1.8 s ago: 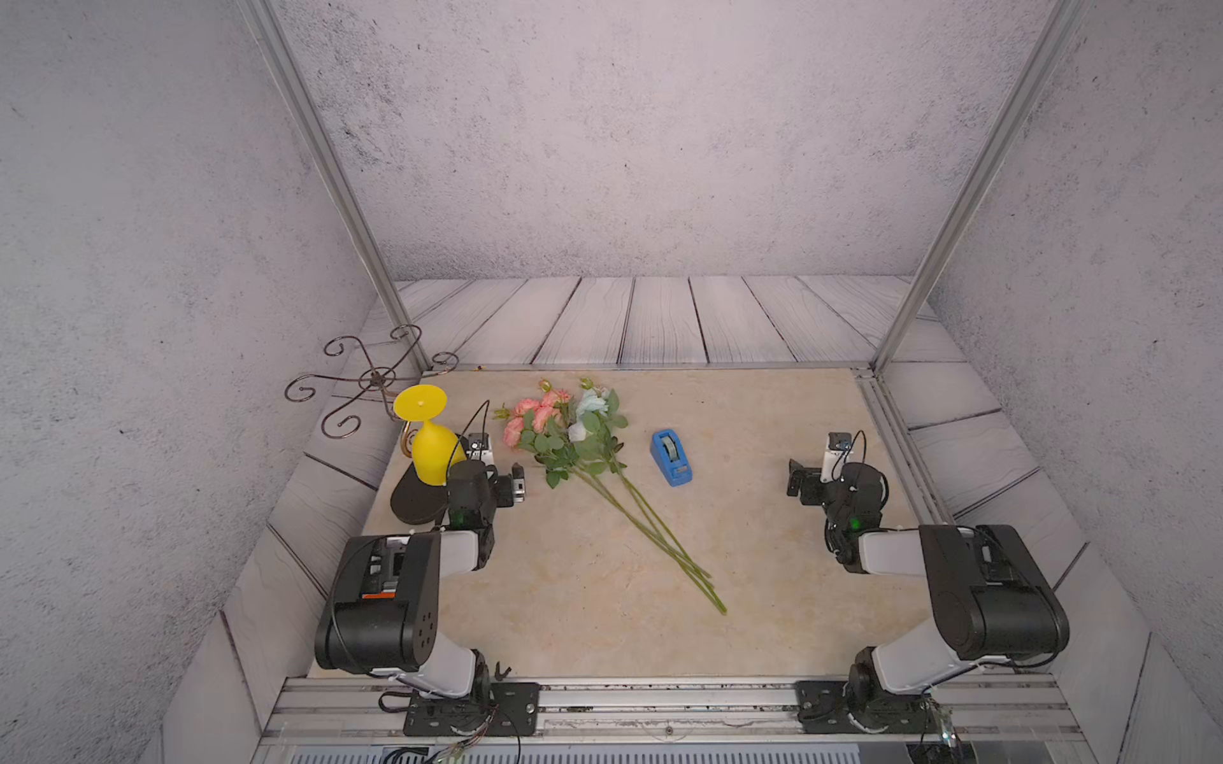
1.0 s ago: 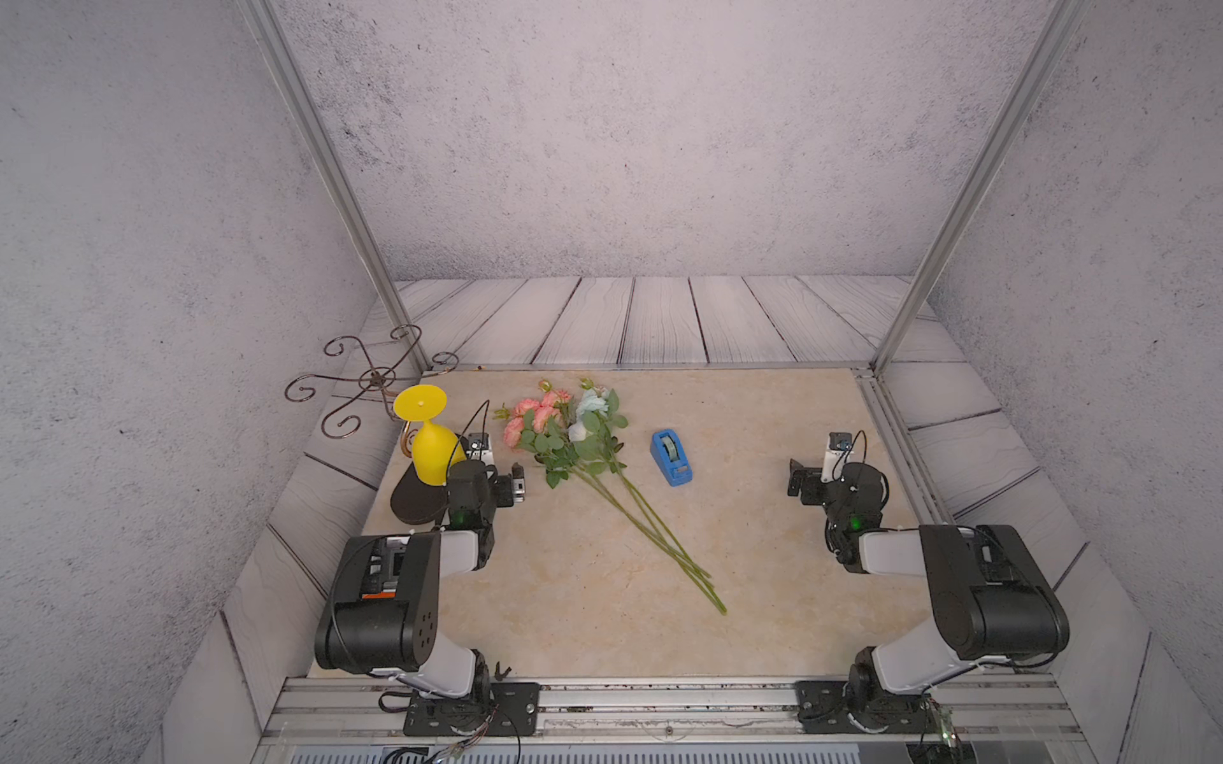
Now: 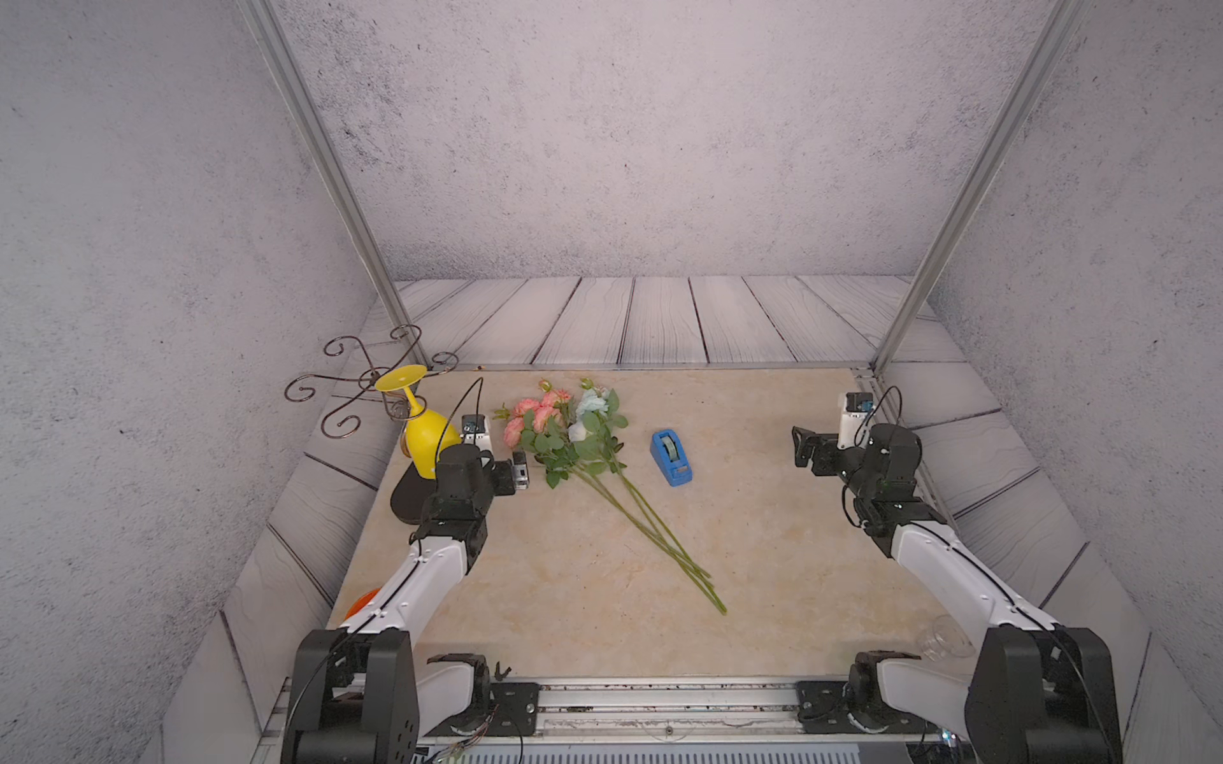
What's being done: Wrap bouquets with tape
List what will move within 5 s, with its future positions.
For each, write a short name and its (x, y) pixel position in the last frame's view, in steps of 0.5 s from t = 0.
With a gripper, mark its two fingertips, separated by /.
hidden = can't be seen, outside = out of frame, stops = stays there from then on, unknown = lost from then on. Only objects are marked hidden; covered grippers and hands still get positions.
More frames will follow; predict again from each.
artificial flower bouquet: (589, 458) (589, 458) (589, 458) (589, 458) (589, 458) (589, 458) (590, 458) (591, 458) (592, 458) (608, 484) (622, 500)
robot's left gripper: (473, 454)/(520, 452) (483, 473)/(529, 472) (513, 501)/(557, 501) (542, 515)/(583, 500) (566, 501)/(596, 479) (568, 508)/(593, 490) (558, 513)/(584, 495) (556, 520)/(582, 502) (552, 521)/(577, 503) (553, 519)/(578, 503) (551, 499)/(576, 485)
robot's right gripper: (795, 429)/(843, 429) (788, 439)/(833, 439) (786, 439)/(830, 440) (781, 427)/(823, 428) (692, 454)/(729, 432) (643, 495)/(673, 469) (612, 506)/(640, 480) (611, 499)/(634, 477) (616, 490)/(622, 483) (626, 498)/(627, 497) (662, 535)/(662, 533)

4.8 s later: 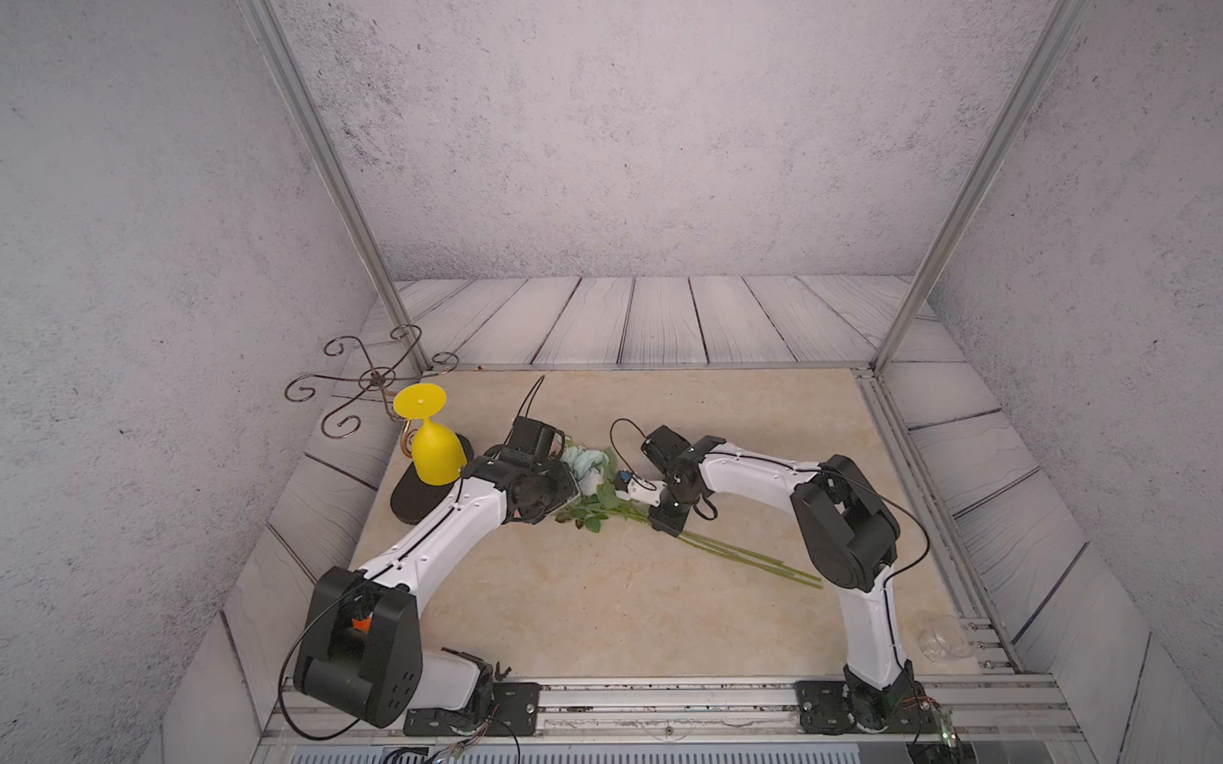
robot's left gripper: (554, 505)/(578, 490) (555, 486)/(579, 474) (573, 479)/(597, 470) stops
robot's right gripper: (656, 528)/(656, 527) (665, 531)/(665, 530) (681, 507)/(681, 506) (672, 512)/(672, 510) (669, 516)/(672, 504) (668, 515)/(677, 489) (666, 526)/(678, 493) (668, 530)/(676, 507) (674, 515)/(674, 512) (678, 511)/(681, 499) (671, 516)/(673, 509)

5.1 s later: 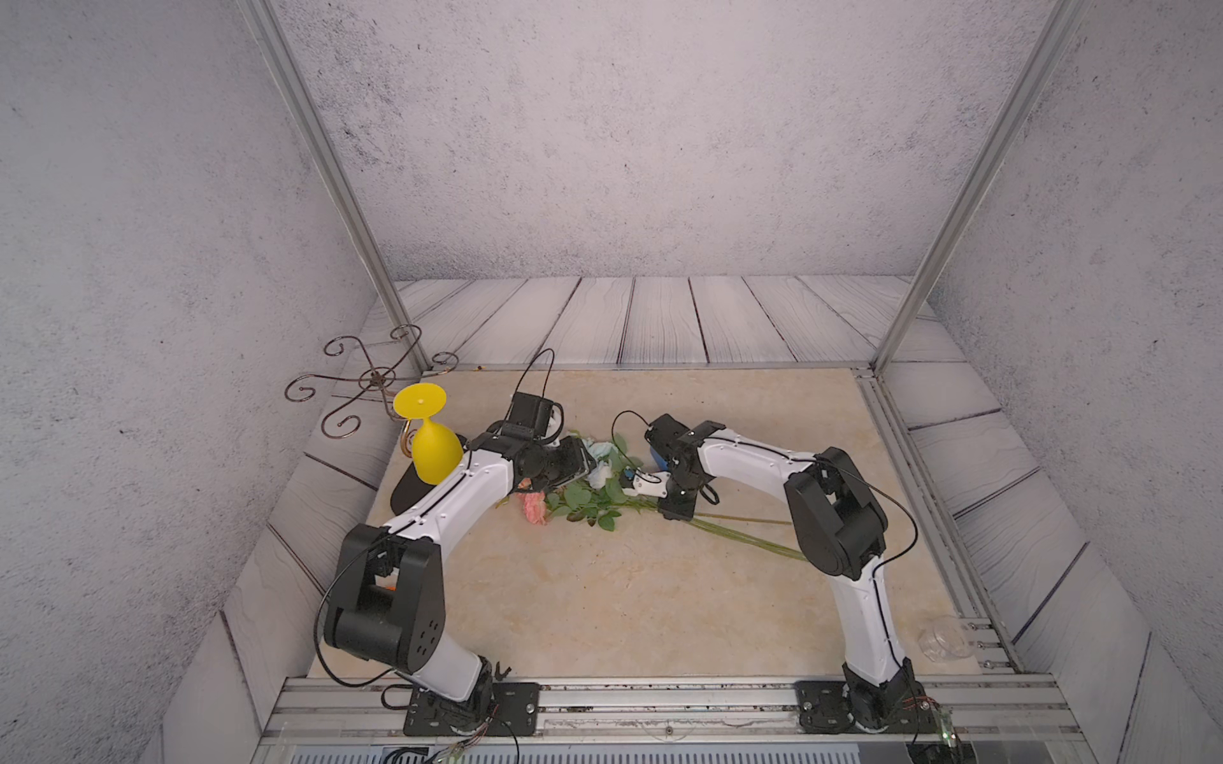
robot's left gripper: (573, 476)/(595, 465) (565, 475)/(586, 463) (564, 474)/(585, 463) (589, 438)/(622, 426) (637, 450)/(665, 438) (636, 454)/(664, 441) (635, 457)/(662, 445) (626, 468)/(651, 456) (623, 519)/(640, 500) stops
robot's right gripper: (666, 518)/(667, 513) (648, 517)/(653, 500) (645, 508)/(653, 485) (669, 436)/(701, 414) (673, 448)/(702, 446) (662, 459)/(689, 461) (657, 466)/(684, 469) (653, 481)/(682, 485) (658, 480)/(679, 485) stops

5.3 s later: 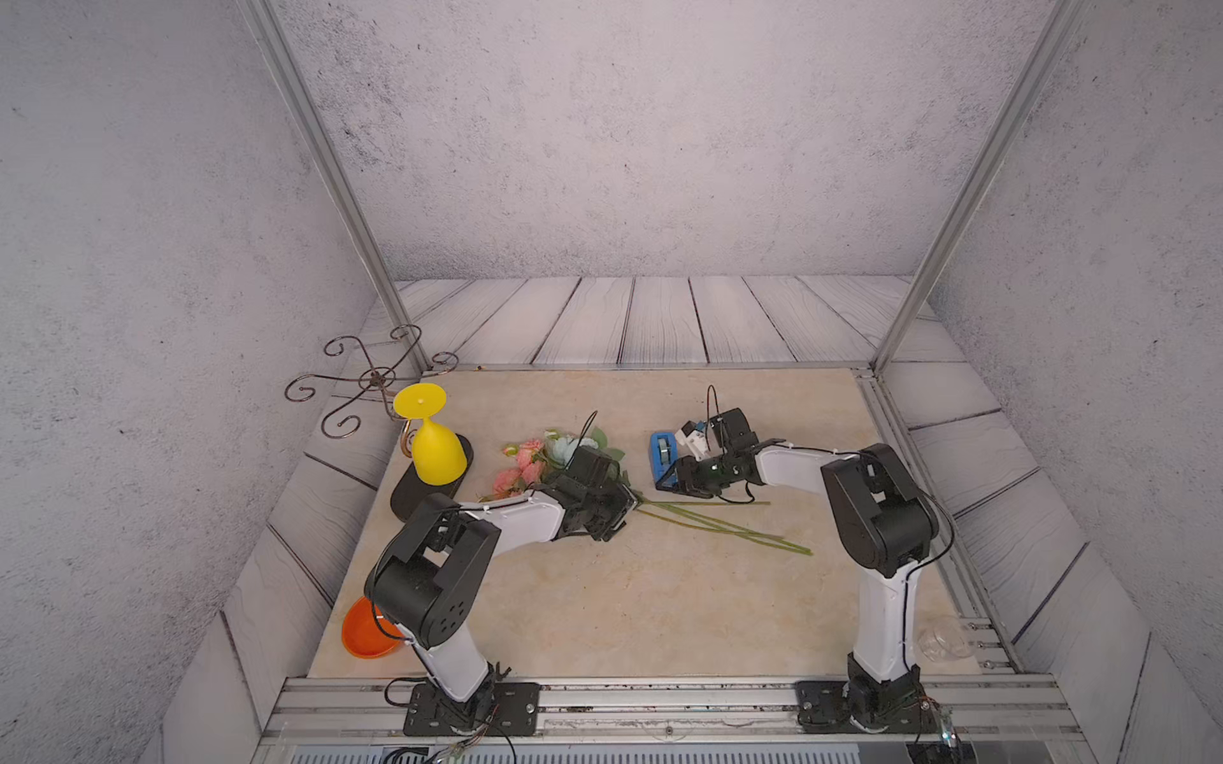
robot's left gripper: (626, 523)/(642, 503) (626, 525)/(642, 505) (629, 508)/(647, 491) (639, 434)/(662, 430) (633, 454)/(653, 454) (645, 462)/(661, 464) stops

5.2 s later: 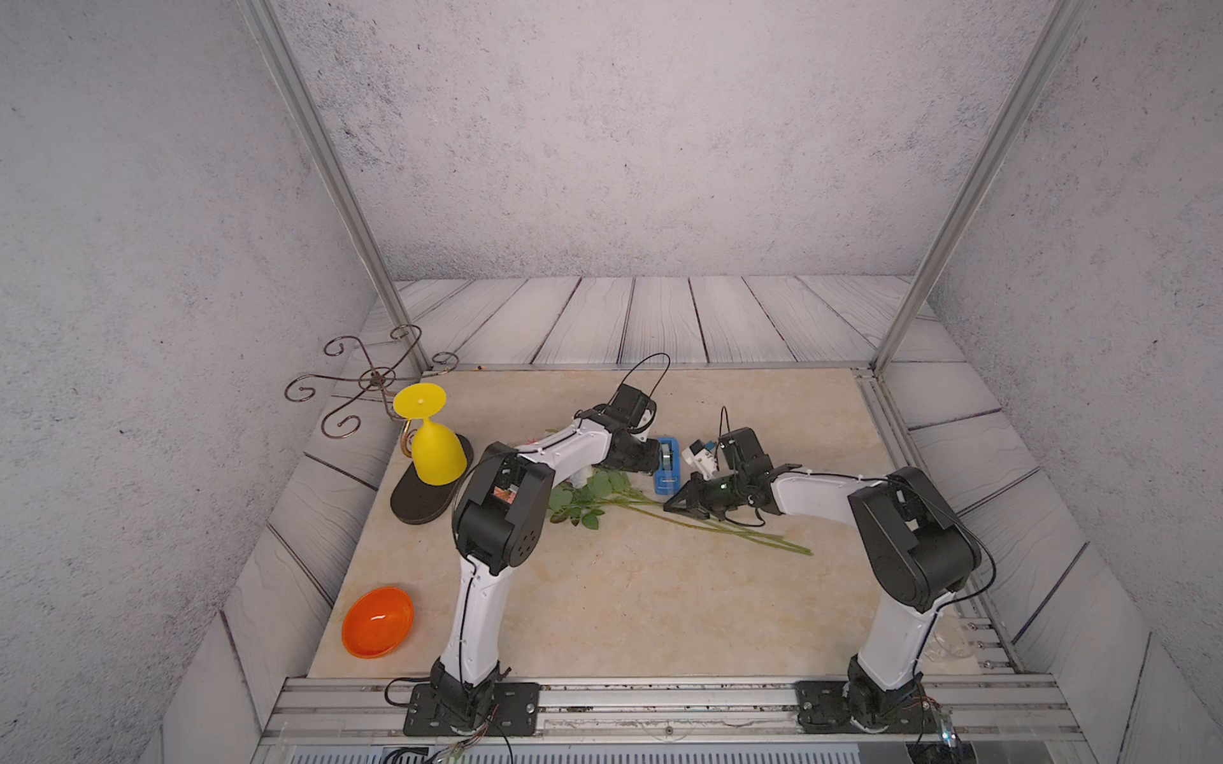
strip of clear tape: (665, 495) (667, 502) (668, 509) (669, 514) (669, 516) stops
robot's left gripper: (645, 465)/(659, 467) (648, 467)/(664, 470) (653, 470)/(668, 473) (655, 475)/(670, 478) (654, 478)/(668, 480) (652, 472)/(668, 475) (644, 493)/(662, 498) (642, 486)/(661, 490) (640, 481)/(659, 486) (647, 474)/(665, 487) (653, 488)/(658, 512)
robot's right gripper: (663, 509)/(664, 509) (660, 515)/(660, 515) (664, 526)/(665, 526) (666, 531)/(666, 531) (664, 533)/(665, 533) (669, 533)/(669, 533) (669, 535)/(669, 535) (669, 536)/(674, 539) (675, 544)/(688, 550) (684, 539)/(698, 542) (707, 501)/(724, 492)

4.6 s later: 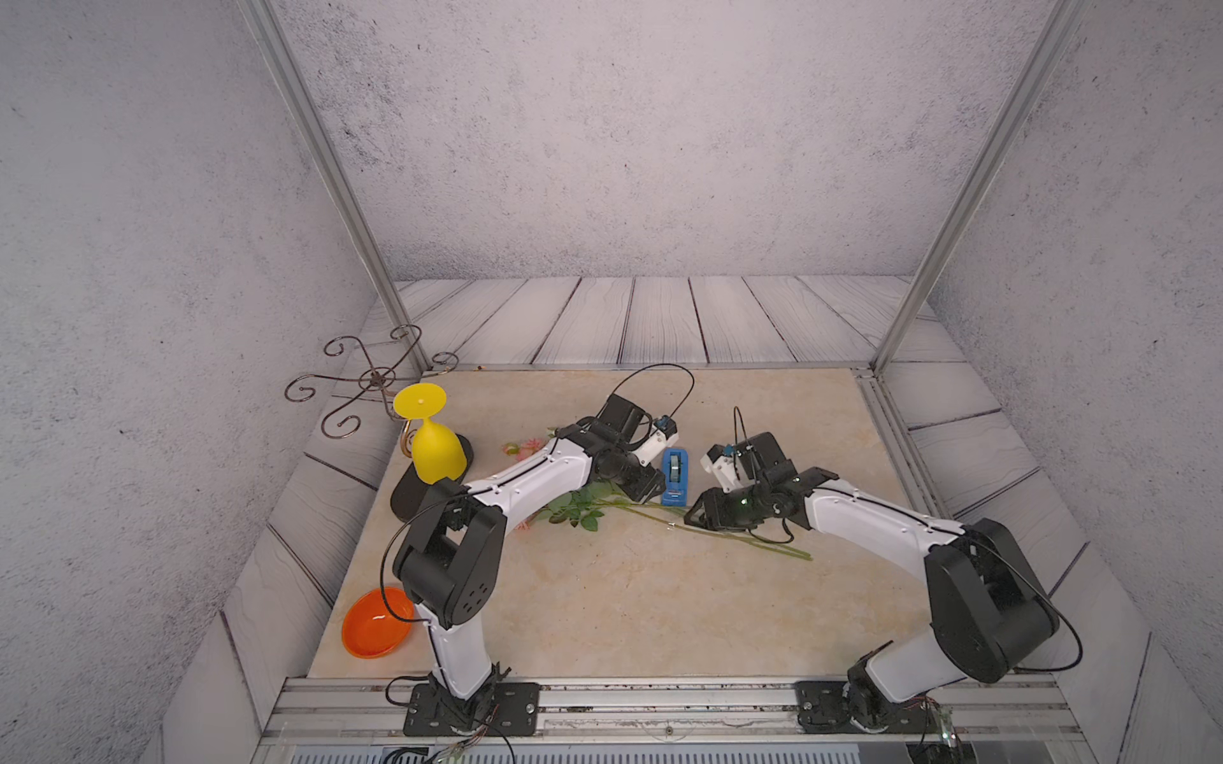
robot's left gripper: (648, 475)/(664, 492) (651, 500)/(654, 525) (655, 512)/(653, 534) (652, 504)/(650, 526) (655, 499)/(653, 520) (657, 508)/(656, 521) (659, 506)/(658, 511) (656, 506)/(656, 514) (658, 496)/(657, 512) (648, 472)/(651, 490) (643, 465)/(656, 477)
robot's right gripper: (686, 520)/(700, 521) (709, 502)/(726, 491) (710, 514)/(725, 498) (712, 519)/(726, 503) (713, 524)/(727, 508) (714, 526)/(728, 511) (712, 524)/(725, 509) (707, 513)/(720, 500) (706, 531)/(730, 501) (702, 544)/(722, 511) (698, 542)/(713, 505)

